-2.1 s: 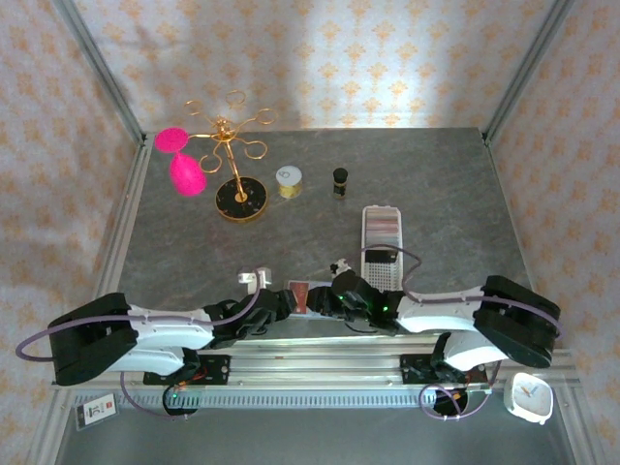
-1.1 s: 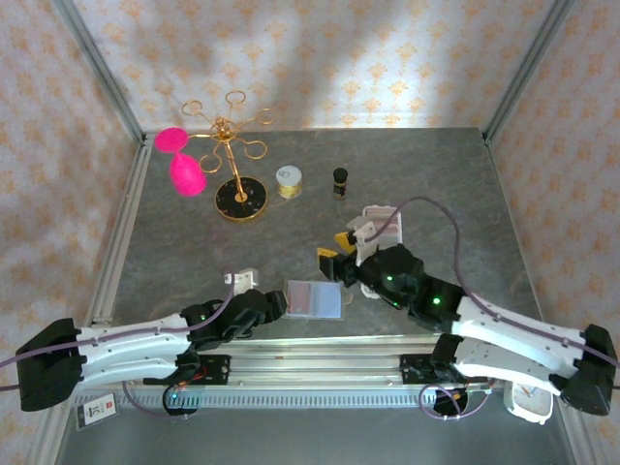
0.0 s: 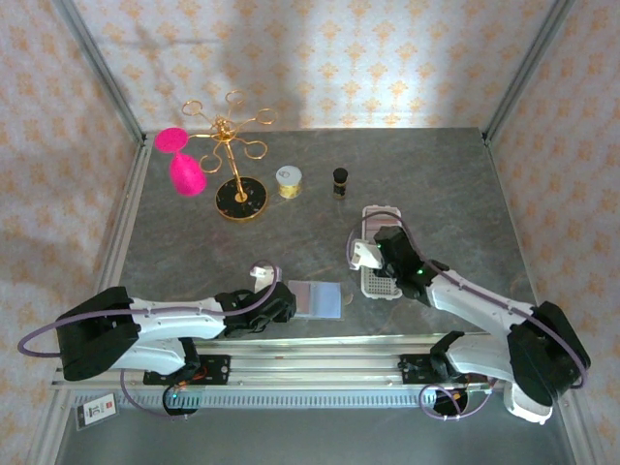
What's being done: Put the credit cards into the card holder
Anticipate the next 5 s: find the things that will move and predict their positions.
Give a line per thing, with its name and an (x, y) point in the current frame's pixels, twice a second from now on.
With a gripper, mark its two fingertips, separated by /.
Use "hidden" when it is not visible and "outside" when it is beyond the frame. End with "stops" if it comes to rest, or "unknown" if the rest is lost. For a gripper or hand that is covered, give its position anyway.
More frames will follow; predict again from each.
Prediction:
black credit card: hidden hidden hidden hidden hidden (392, 277) (379, 270) (357, 257) (333, 284) (320, 291) (317, 293)
robot's right gripper: (381, 255)/(385, 233) (375, 256)/(377, 238) (378, 252)/(379, 241) (379, 249)/(379, 246) (379, 248)/(379, 247) (382, 246)/(382, 246) (374, 244)/(374, 243) (363, 242)/(363, 242) (343, 284)/(343, 284) (328, 286)/(328, 286) (327, 289)/(327, 289)

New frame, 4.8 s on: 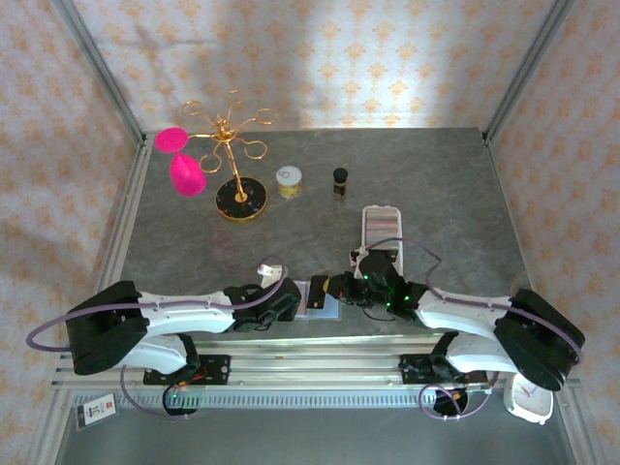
black credit card: (318, 292) (317, 295) (315, 297) (311, 298) (307, 299) (304, 300) (300, 299) stops
robot's right gripper: (326, 286)/(326, 286) (325, 288)/(325, 289) (324, 291)/(324, 292) (322, 295)/(322, 295) (319, 299)/(319, 299) (313, 297)/(313, 297) (305, 294)/(305, 294) (311, 282)/(321, 286) (325, 293)/(335, 296) (324, 296)/(334, 299) (317, 295)/(327, 298)

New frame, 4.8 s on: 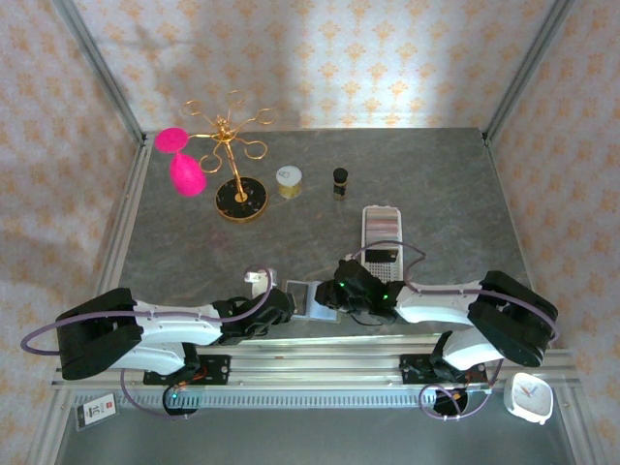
robot's left gripper: (281, 302)/(290, 301) (281, 302)/(290, 301) (282, 302)/(290, 301) (282, 302)/(290, 301) (282, 302)/(290, 301) (282, 302)/(290, 301) (283, 302)/(291, 301) (283, 302)/(291, 301) (282, 306)/(290, 304) (277, 312)/(286, 309) (264, 306)/(280, 302)
robot's right gripper: (318, 295)/(328, 298) (312, 293)/(322, 297) (315, 292)/(326, 296) (323, 293)/(335, 297) (319, 296)/(331, 299) (309, 295)/(321, 298) (302, 291)/(313, 295) (296, 288)/(307, 293) (293, 286)/(306, 292) (288, 282)/(304, 289) (320, 243)/(342, 229)

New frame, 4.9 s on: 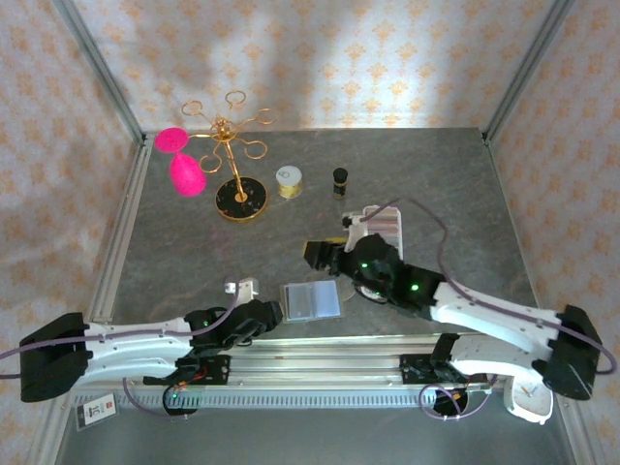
black credit card: hidden hidden hidden hidden hidden hidden hidden (382, 275) (343, 258) (336, 282) (325, 289)
robot's left gripper: (266, 310)/(279, 307) (269, 302)/(288, 298) (274, 306)/(295, 304) (278, 306)/(295, 305) (282, 308)/(297, 306) (282, 308)/(296, 307) (282, 308)/(299, 306) (280, 306)/(300, 304) (275, 305)/(297, 303) (277, 303)/(299, 302) (281, 302)/(295, 301)
robot's right gripper: (306, 244)/(325, 242) (358, 261)/(377, 227) (383, 264)/(387, 232) (377, 252)/(377, 228) (379, 251)/(378, 241) (379, 248)/(379, 244) (381, 245)/(381, 245) (368, 253)/(368, 252) (350, 249)/(350, 249) (345, 275)/(345, 275) (331, 282)/(331, 282)

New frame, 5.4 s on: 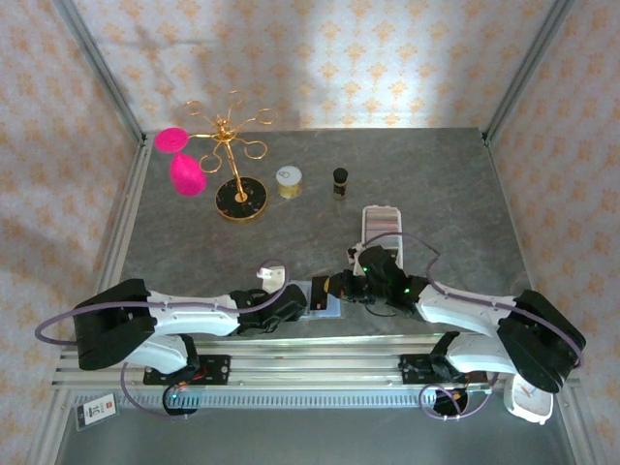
black credit card: (320, 293) (320, 288) (319, 287) (320, 292) (314, 299) (310, 299) (305, 299) (297, 300) (295, 301) (291, 304) (287, 306)
robot's left gripper: (284, 301)/(294, 300) (285, 301)/(295, 300) (285, 301)/(295, 300) (285, 302)/(295, 301) (283, 303)/(295, 301) (283, 301)/(296, 298) (284, 301)/(296, 298) (283, 303)/(289, 302) (284, 303)/(285, 302) (278, 305)/(279, 304) (274, 307)/(275, 306)
robot's right gripper: (327, 286)/(327, 286) (327, 282)/(327, 282) (327, 281)/(327, 281) (327, 288)/(327, 288) (322, 295)/(322, 295) (320, 296)/(320, 296) (312, 295)/(312, 295) (305, 295)/(306, 295) (309, 283)/(319, 286) (336, 284)/(350, 286) (342, 289)/(348, 289)

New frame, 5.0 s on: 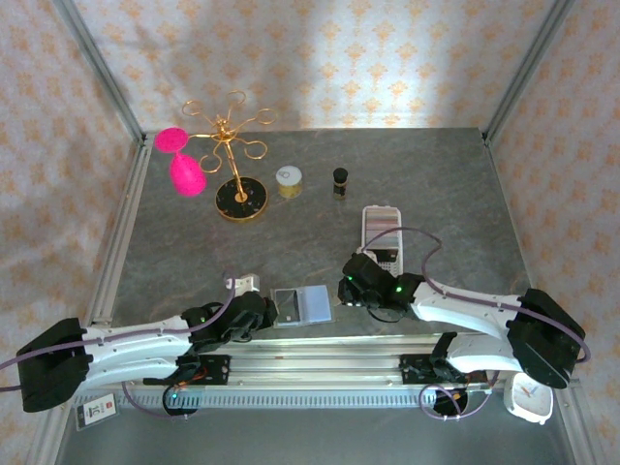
card holder with clear sleeves: (302, 305) (302, 305) (308, 303) (311, 303) (313, 303) (315, 303) stops
robot's left gripper: (274, 307)/(275, 307) (274, 307)/(275, 307) (287, 298)/(288, 298) (317, 301)/(322, 301) (320, 301)/(323, 301) (301, 306)/(302, 306) (314, 310)/(315, 310) stops
robot's right gripper: (342, 289)/(347, 289) (343, 292)/(344, 292) (343, 295)/(343, 295) (342, 296)/(342, 296) (345, 296)/(345, 296) (345, 296)/(345, 296) (342, 296)/(342, 296) (330, 295)/(330, 295) stops

